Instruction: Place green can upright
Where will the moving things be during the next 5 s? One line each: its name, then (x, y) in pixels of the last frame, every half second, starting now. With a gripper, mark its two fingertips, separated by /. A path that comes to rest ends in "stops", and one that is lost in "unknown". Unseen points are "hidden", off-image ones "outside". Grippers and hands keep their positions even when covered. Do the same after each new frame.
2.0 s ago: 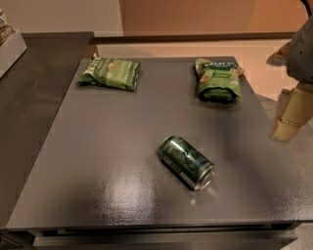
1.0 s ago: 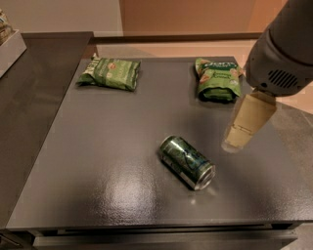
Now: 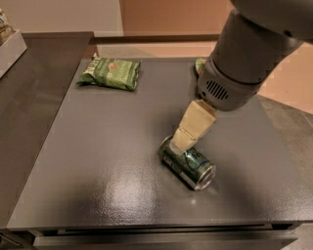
green can: (187, 163) (187, 163) (187, 163) (187, 163) (187, 163) (190, 159) (196, 151) (202, 134) (209, 124) (215, 121) (221, 127)
robot gripper: (176, 149)/(215, 89) (162, 156)/(212, 104) (157, 162)/(210, 117) (156, 169)/(208, 128) (156, 176)/(206, 140) (169, 168)/(199, 146) (174, 159)/(204, 138) (176, 141)/(206, 120) (182, 129)/(206, 107) (190, 124)/(212, 99) (199, 126)/(220, 103)

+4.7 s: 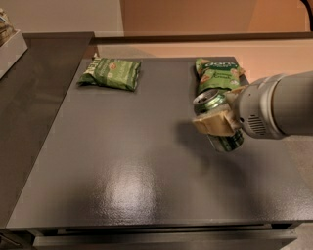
green can: (218, 121) (222, 130) (219, 128) (213, 122) (206, 115) (209, 121) (210, 125) (212, 130) (213, 134) (214, 137) (216, 138)
robot gripper: (194, 123)/(216, 97) (201, 128)/(221, 106) (199, 128)/(220, 103) (194, 124)/(216, 96) (189, 121)/(212, 88) (190, 127)/(214, 94) (193, 131)/(215, 99) (194, 135)/(217, 105) (196, 137)/(219, 110) (198, 140)/(222, 115) (200, 139)/(224, 117)

